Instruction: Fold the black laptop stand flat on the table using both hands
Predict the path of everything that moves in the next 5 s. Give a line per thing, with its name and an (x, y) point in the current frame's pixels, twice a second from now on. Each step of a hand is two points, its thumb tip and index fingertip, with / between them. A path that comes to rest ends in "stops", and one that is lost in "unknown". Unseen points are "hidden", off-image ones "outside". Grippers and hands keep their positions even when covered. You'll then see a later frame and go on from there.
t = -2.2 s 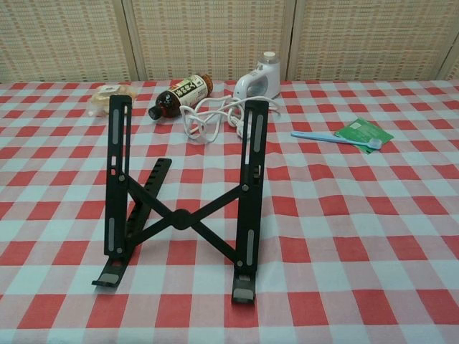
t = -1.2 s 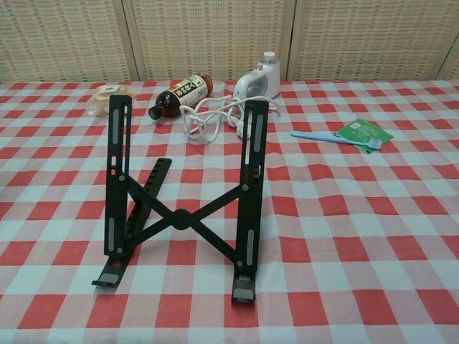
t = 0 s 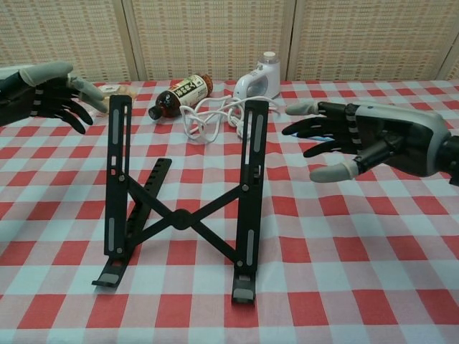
black laptop stand: (182, 205) (182, 205) (175, 207) (162, 215) (150, 223) stops
left robot hand: (72, 67)/(103, 97) (94, 80)/(121, 105) (89, 73)/(129, 114) (48, 81)/(118, 141) (11, 91)/(105, 167) (17, 95)/(108, 170) (21, 98)/(110, 172) (26, 106)/(110, 173) (21, 104)/(106, 136) (32, 165)/(106, 140) (60, 234)/(115, 188)
right robot hand: (311, 176)/(286, 110) (261, 179)/(240, 115) (254, 191)/(221, 115) (272, 226)/(217, 126) (284, 262)/(214, 141) (262, 278)/(206, 159) (265, 291)/(216, 181) (269, 283)/(222, 188) (290, 228)/(234, 136) (316, 148)/(259, 65) (324, 117)/(274, 44)

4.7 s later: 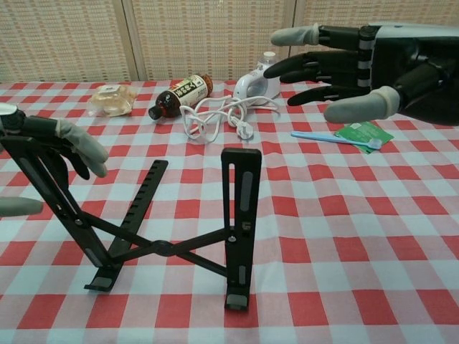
left robot hand: (42, 207)/(107, 158) (72, 252)/(121, 208) (82, 250)/(122, 210) (92, 252)/(126, 213) (97, 254)/(129, 216) (96, 252)/(127, 216) (93, 251)/(124, 217) (93, 253)/(124, 218) stops
right robot hand: (325, 114)/(272, 39) (323, 119)/(275, 48) (328, 121)/(280, 50) (332, 121)/(286, 51) (333, 121)/(289, 53) (331, 124)/(287, 56) (329, 127)/(286, 58) (327, 180)/(275, 105) (308, 237)/(275, 193) (263, 271)/(246, 214) (252, 267)/(242, 219)

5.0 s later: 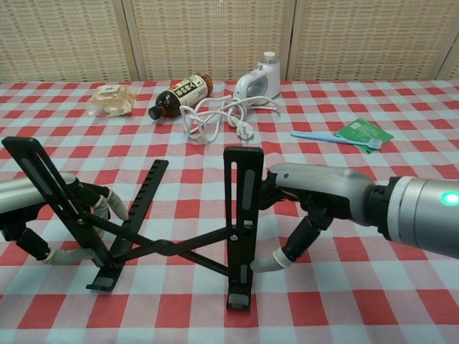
black laptop stand: (151, 224) (152, 224) (152, 225) (153, 224) (156, 221) (178, 217) (184, 224) stops
left robot hand: (96, 254)/(126, 219) (97, 254)/(127, 219) (97, 254)/(127, 219) (93, 253)/(132, 208) (69, 241)/(118, 176) (36, 210)/(86, 143) (46, 173)/(92, 114) (94, 167)/(137, 117) (120, 185)/(166, 136) (129, 194)/(174, 144) (129, 196)/(173, 145)
right robot hand: (252, 267)/(242, 219) (251, 266)/(242, 221) (247, 267)/(241, 224) (252, 267)/(231, 218) (243, 249)/(213, 162) (246, 176)/(237, 87) (277, 135)/(258, 31) (288, 199)/(210, 107) (282, 220)/(205, 143) (277, 235)/(201, 169) (265, 237)/(191, 175)

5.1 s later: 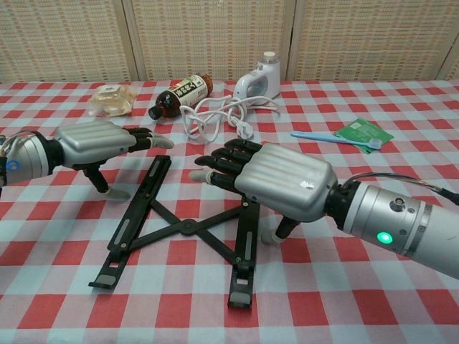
black laptop stand: (184, 226) (183, 226) (181, 224) (181, 225) (180, 228) (180, 229) (180, 229) (180, 229) (179, 229) (183, 229) (194, 228)
left robot hand: (129, 196)/(173, 145) (130, 201)/(175, 149) (132, 204)/(181, 149) (144, 205)/(186, 148) (130, 187)/(166, 129) (103, 168)/(136, 107) (86, 160)/(117, 98) (74, 157)/(103, 95) (63, 158)/(93, 97) (51, 159)/(83, 100) (45, 156)/(76, 95)
right robot hand: (262, 237)/(189, 175) (254, 234)/(180, 175) (242, 230)/(167, 167) (225, 229)/(151, 165) (226, 232)/(143, 172) (232, 237)/(139, 190) (233, 245)/(135, 220) (230, 248)/(133, 234) (223, 249)/(129, 235) (218, 247)/(138, 234) (219, 236)/(161, 220)

